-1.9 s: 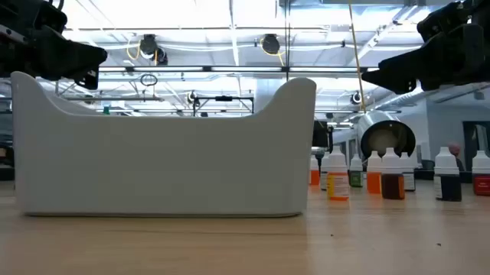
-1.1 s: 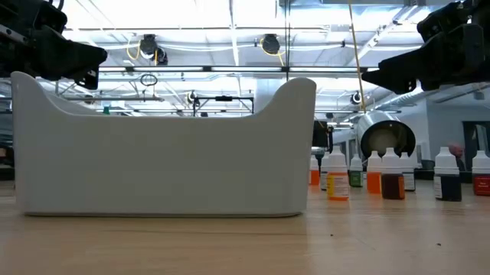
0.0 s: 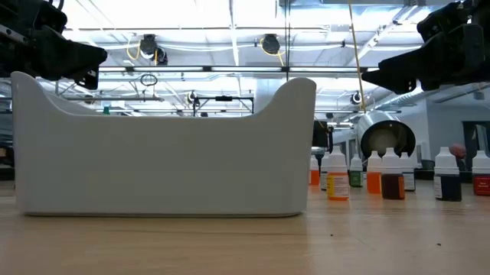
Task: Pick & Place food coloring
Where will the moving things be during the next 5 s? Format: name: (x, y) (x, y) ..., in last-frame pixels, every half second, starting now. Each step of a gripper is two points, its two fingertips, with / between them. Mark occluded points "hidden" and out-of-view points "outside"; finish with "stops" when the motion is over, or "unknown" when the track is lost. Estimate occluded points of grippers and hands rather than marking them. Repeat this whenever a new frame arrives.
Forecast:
robot's left gripper: (109, 53)/(107, 52) (109, 53)/(107, 52) (109, 53)/(107, 52) (109, 53)/(107, 52) (112, 55)/(110, 54) (118, 58)/(117, 57) stops
robot's right gripper: (379, 82)/(365, 88) (379, 82)/(365, 88) (379, 82)/(365, 88) (379, 82)/(365, 88) (378, 77)/(364, 82) (376, 59)/(364, 77) (376, 55)/(364, 74) (363, 63)/(360, 77) (359, 61)/(347, 81) (355, 108)/(355, 111) (367, 155)/(364, 149)

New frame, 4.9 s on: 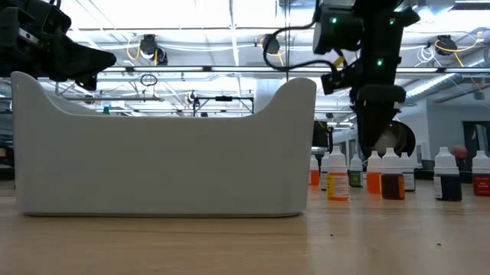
robot's right gripper: (366, 150)/(362, 144) (380, 170)/(377, 161) (376, 168)/(373, 160) (370, 165)/(369, 159) (373, 165)/(371, 162) (382, 171)/(380, 167) (379, 171)/(378, 168) (375, 171)/(372, 167) (372, 170)/(370, 167) (368, 158)/(367, 158) (307, 86)/(306, 87)

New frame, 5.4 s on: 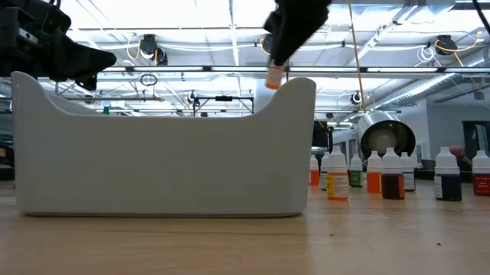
white plastic bin: (163, 153) (163, 153) (165, 153) (177, 153) (184, 153) stops
orange food coloring bottle: (276, 72) (221, 54) (225, 112) hidden hidden hidden hidden hidden hidden hidden hidden
robot's right gripper: (269, 65)/(267, 66) (206, 48)/(203, 52) (229, 117)/(224, 119) (247, 168)/(242, 167) (247, 171)/(241, 169) (240, 170)/(233, 168) (242, 167)/(234, 165) (236, 113)/(226, 114) (303, 71)/(297, 73) (341, 120)/(324, 123) (335, 136)/(318, 138)

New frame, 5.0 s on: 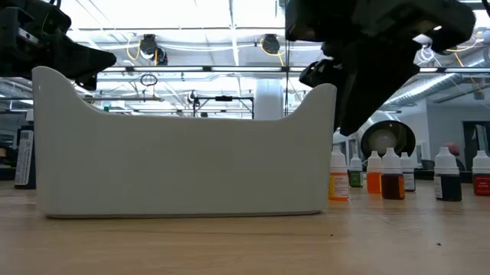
orange food coloring bottle with yellow label: (338, 174) (338, 174) (338, 174) (338, 174) (332, 139) (282, 59) hidden hidden hidden hidden hidden
robot's right gripper: (335, 136)/(318, 138) (339, 154)/(322, 155) (333, 171)/(315, 169) (332, 170)/(320, 169) (322, 140)/(317, 140) (273, 31)/(270, 34) (172, 52)/(169, 54) (165, 134)/(162, 134) (165, 141)/(162, 141) (159, 157)/(156, 157) (166, 136)/(154, 137)

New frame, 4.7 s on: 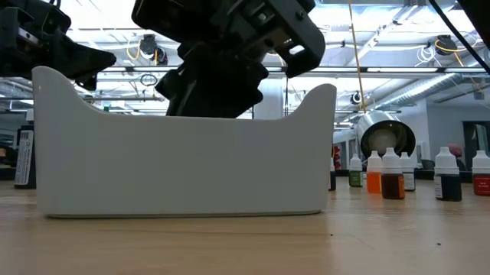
dark brown food coloring bottle: (392, 175) (392, 175) (392, 175) (392, 175) (392, 175) (392, 175) (391, 175) (381, 153) (293, 48) (227, 41) (191, 136)
robot's right gripper: (160, 156)/(154, 157) (197, 80)/(184, 86) (357, 90)/(343, 96) (387, 134)/(369, 137) (391, 159)/(371, 159) (391, 163)/(373, 163) (388, 168)/(381, 168) (381, 151)/(376, 151) (285, 24)/(281, 26) (223, 13)/(220, 15) (195, 119)/(192, 119)

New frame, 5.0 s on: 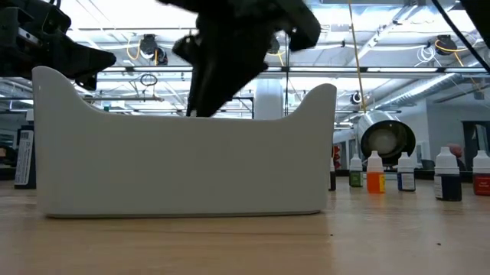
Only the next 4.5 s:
robot's right gripper: (195, 119)/(192, 119) (212, 151)/(209, 150) (211, 157)/(207, 156) (210, 157)/(204, 156) (208, 86)/(202, 87) (402, 44)/(388, 55) outside outside outside outside

